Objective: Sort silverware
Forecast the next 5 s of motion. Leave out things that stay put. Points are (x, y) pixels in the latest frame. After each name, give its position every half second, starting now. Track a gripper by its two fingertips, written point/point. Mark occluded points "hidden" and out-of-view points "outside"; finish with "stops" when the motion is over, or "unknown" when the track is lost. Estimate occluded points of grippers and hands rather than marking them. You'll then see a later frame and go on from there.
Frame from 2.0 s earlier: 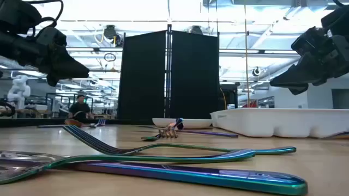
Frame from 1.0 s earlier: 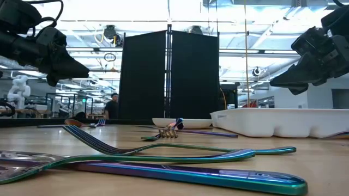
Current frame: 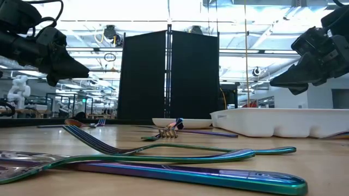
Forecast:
robot's left gripper: (87, 68)/(88, 64) (87, 68)/(88, 64) (89, 63)/(90, 58) (95, 37)/(95, 30) (110, 14)/(111, 7) (141, 14)/(142, 8) (159, 9)/(162, 1) (83, 68)/(89, 67) (82, 97)/(88, 97) (77, 115)/(82, 116) (77, 119)/(83, 120)
robot's right gripper: (273, 82)/(270, 84) (273, 82)/(270, 84) (266, 64)/(264, 69) (261, 26)/(259, 32) outside outside outside outside outside/(196, 0) (198, 1)/(199, 6) (199, 4)/(200, 9)

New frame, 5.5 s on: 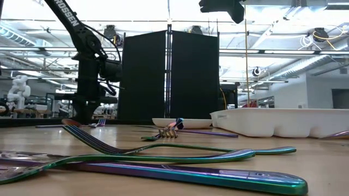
iridescent spoon: (78, 124) (85, 123) (87, 121) (80, 124) (78, 124) (77, 124) (77, 124) (84, 121) (90, 118) (89, 121) (85, 124)
iridescent fork: (97, 125) (104, 125) stops
robot's left gripper: (81, 121)/(82, 121) (91, 115)/(91, 115) (94, 115)/(94, 115) (90, 118)/(93, 118) (83, 118)/(87, 118) (81, 118)/(85, 118) (81, 118)/(83, 118) (87, 115)/(87, 115) (91, 110)/(91, 110) (89, 116)/(89, 116) (88, 118)/(91, 118)

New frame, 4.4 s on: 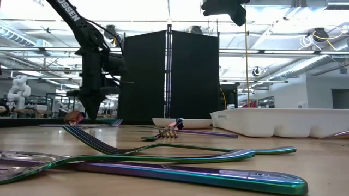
iridescent spoon: (89, 120) (85, 124) (85, 124) (84, 124) (94, 114) (118, 84) (139, 53) (159, 24) (176, 1) (184, 3) (191, 5)
iridescent fork: (106, 125) (106, 125) (106, 125) (106, 125) (111, 125) (114, 125) stops
robot's left gripper: (91, 113)/(91, 113) (89, 118)/(91, 118) (86, 118)/(91, 118) (81, 119)/(84, 119) (93, 109)/(93, 109) (116, 76)/(116, 76) (164, 17)/(164, 17) outside outside (179, 9)/outside (179, 19)/(181, 9)
robot's right gripper: (202, 9)/(204, 14) (202, 9)/(204, 14) (202, 9)/(204, 14) (203, 8)/(204, 14) (204, 8)/(206, 13) (202, 5)/(204, 10) (199, 5)/(202, 16) outside outside outside outside

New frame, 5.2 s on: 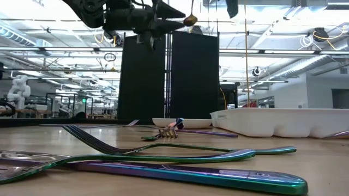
iridescent spoon: (192, 7) (185, 7) (183, 10) (178, 12) (172, 34) (200, 53) (233, 69) (234, 84) (235, 98) (235, 104) hidden
robot's left gripper: (186, 16)/(186, 7) (191, 5)/outside (191, 6)/outside (189, 5)/(189, 4) (179, 27)/(179, 27) (213, 50)/(213, 50) (245, 74)/(245, 74) (241, 91)/(241, 91) (239, 94)/(239, 94) (239, 96)/(241, 94) (235, 99)/(242, 88)
robot's right gripper: outside outside outside (183, 0)/outside (241, 25)/(243, 25) (256, 27)/(258, 30) stops

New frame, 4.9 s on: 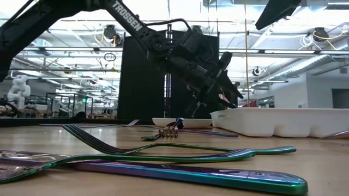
robot's left gripper: (236, 99)/(243, 89) (235, 99)/(243, 88) (233, 94)/(241, 83) (165, 55)/(171, 48) (100, 58)/(103, 50) (2, 55)/(11, 49) outside outside outside outside outside
robot's right gripper: (256, 27)/(257, 29) (255, 26)/(256, 28) (254, 25)/(256, 28) (246, 12)/(247, 19) (224, 1)/(225, 11) (196, 4)/(199, 15) (210, 18)/(208, 25) stops

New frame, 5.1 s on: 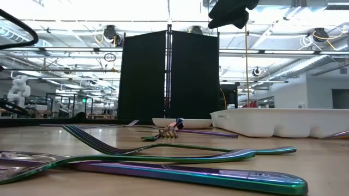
iridescent spoon: hidden hidden hidden (14, 108) (11, 137) (10, 138) (10, 138) (10, 138) (11, 138) (16, 125) (74, 57)
robot's left gripper: outside outside outside (8, 36)/(8, 36) (25, 23)/(21, 16) outside outside outside outside outside (104, 43)/(104, 43)
robot's right gripper: (210, 17)/(209, 26) (210, 17)/(209, 26) (218, 20)/(217, 31) (221, 23)/(221, 35) (221, 22)/(222, 35) (226, 15)/(226, 29) (227, 15)/(226, 29) (227, 16)/(226, 29) (227, 15)/(226, 29) (226, 15)/(226, 29) (229, 17)/(230, 30)

